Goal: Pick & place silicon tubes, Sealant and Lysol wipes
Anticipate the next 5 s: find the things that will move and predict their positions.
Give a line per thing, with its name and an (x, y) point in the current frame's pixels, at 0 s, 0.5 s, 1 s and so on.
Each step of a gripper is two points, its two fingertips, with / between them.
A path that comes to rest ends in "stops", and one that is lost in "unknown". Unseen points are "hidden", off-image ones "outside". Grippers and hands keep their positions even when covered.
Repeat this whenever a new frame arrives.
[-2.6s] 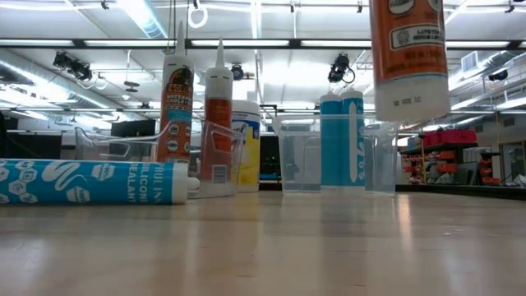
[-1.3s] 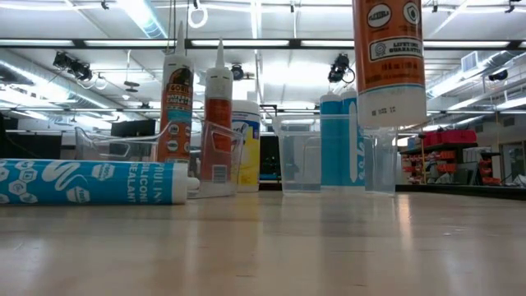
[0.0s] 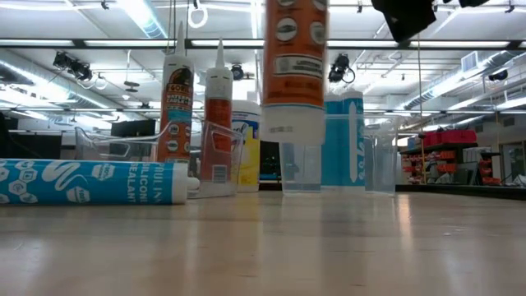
orange and white caulk tube: (295, 66) (186, 56) (195, 46) (169, 28) (143, 11) (129, 13) (118, 19) (118, 34) (122, 56) (128, 101) (136, 126)
robot's left gripper: outside outside outside outside outside outside outside outside outside (137, 29)/(138, 27) (141, 57)/(143, 55)
robot's right gripper: outside/(374, 4) outside/(380, 23) outside/(383, 33) outside/(382, 32) (417, 8)/(372, 39) (391, 16)/(357, 44) (366, 32)/(342, 56) (351, 44)/(333, 63) (353, 47)/(334, 65) (354, 49)/(335, 67) (356, 54)/(337, 71)

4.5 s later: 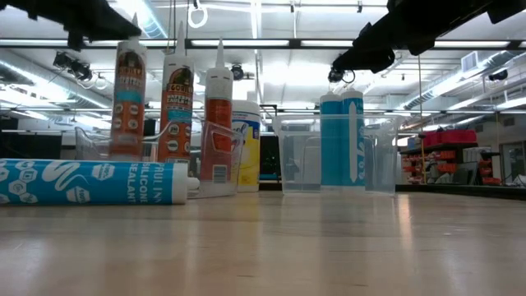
orange and white caulk tube: (128, 101) (136, 126) stops
robot's left gripper: (137, 29)/(138, 27) (141, 57)/(143, 55) (145, 54)/(146, 52) (145, 55)/(147, 51) (143, 38)/(148, 28) outside outside (136, 6)/outside (76, 68)/(66, 54) (47, 131)/(32, 131) (38, 168)/(20, 174)
robot's right gripper: (354, 49)/(335, 67) (356, 54)/(337, 71) (356, 53)/(337, 70) (356, 53)/(337, 70) (356, 53)/(337, 71) (356, 53)/(337, 71) (353, 55)/(337, 73) (354, 54)/(338, 73) (352, 51)/(336, 70) (366, 42)/(343, 64) (365, 41)/(342, 63)

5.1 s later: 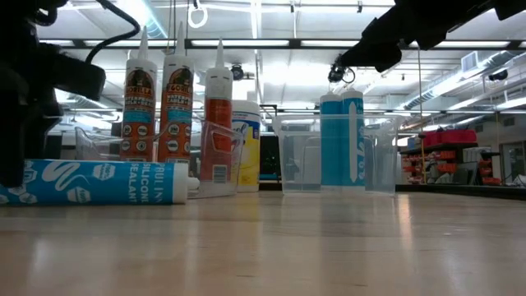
blue silicone sealant tube: (90, 182) (91, 183) (128, 155) (161, 126) (205, 64) (230, 31) (242, 20) (244, 19) (244, 17) (256, 16) (291, 29)
robot's left gripper: (37, 178)/(17, 185) (46, 202)/(26, 211) (104, 189)/(96, 178) (146, 164)/(141, 146) (197, 105)/(191, 70) (225, 67)/(220, 26) (239, 55)/(236, 11) (239, 57)/(235, 14) (240, 56)/(236, 14) (245, 54)/(243, 12) (255, 36)/outside
robot's right gripper: (364, 40)/(342, 62) (363, 37)/(341, 61) (362, 36)/(341, 61) (388, 27)/(357, 62) outside/(347, 50) outside/(333, 24) outside/(326, 16) outside/(308, 32) outside/(317, 14) outside/(323, 10) outside

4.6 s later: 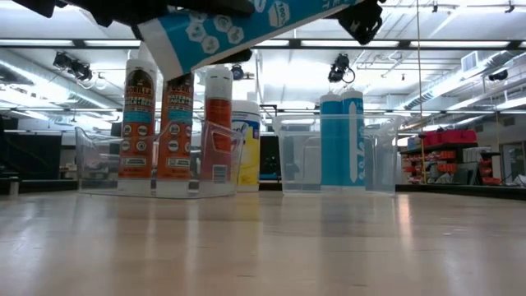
blue silicone sealant tube: (261, 14) (298, 32) (331, 44) (344, 42) (335, 57) (320, 88) (314, 115) (310, 132) (311, 140) stops
robot's left gripper: (247, 52)/(245, 12) (255, 38)/outside (245, 62)/(247, 4) (243, 68)/(246, 12) (243, 69)/(247, 15) (243, 70)/(247, 15) (243, 69)/(247, 15) (244, 69)/(247, 16) (244, 69)/(247, 15) (244, 69)/(247, 15) (245, 66)/(251, 20)
robot's right gripper: outside/(326, 9) outside outside/(363, 6) outside/(371, 5) (339, 9)/(344, 20) (324, 48)/(328, 53) (316, 81)/(319, 85) (303, 96)/(308, 100) (308, 108)/(313, 111) (304, 101)/(310, 105) (299, 78)/(307, 82)

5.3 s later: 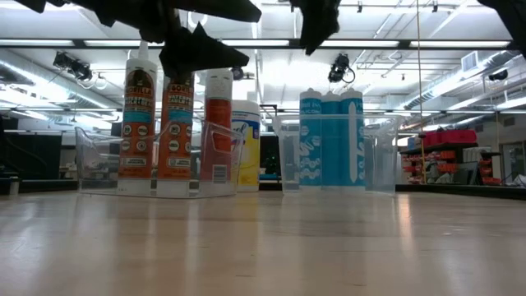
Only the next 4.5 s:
robot's left gripper: (247, 60)/(256, 19) (257, 23)/(257, 21) outside (195, 6)/(195, 5) (141, 14)/(141, 14) (118, 28)/(118, 28) (114, 28)/(114, 28) (107, 29)/(107, 29) (98, 36)/(98, 36) (99, 37)/(97, 36)
robot's right gripper: (301, 51)/(307, 57) (291, 17)/(291, 17) outside outside outside (418, 24)/(418, 24) (432, 57)/(432, 57) (448, 52)/(448, 52) (447, 50)/(447, 50) (451, 47)/(450, 48)

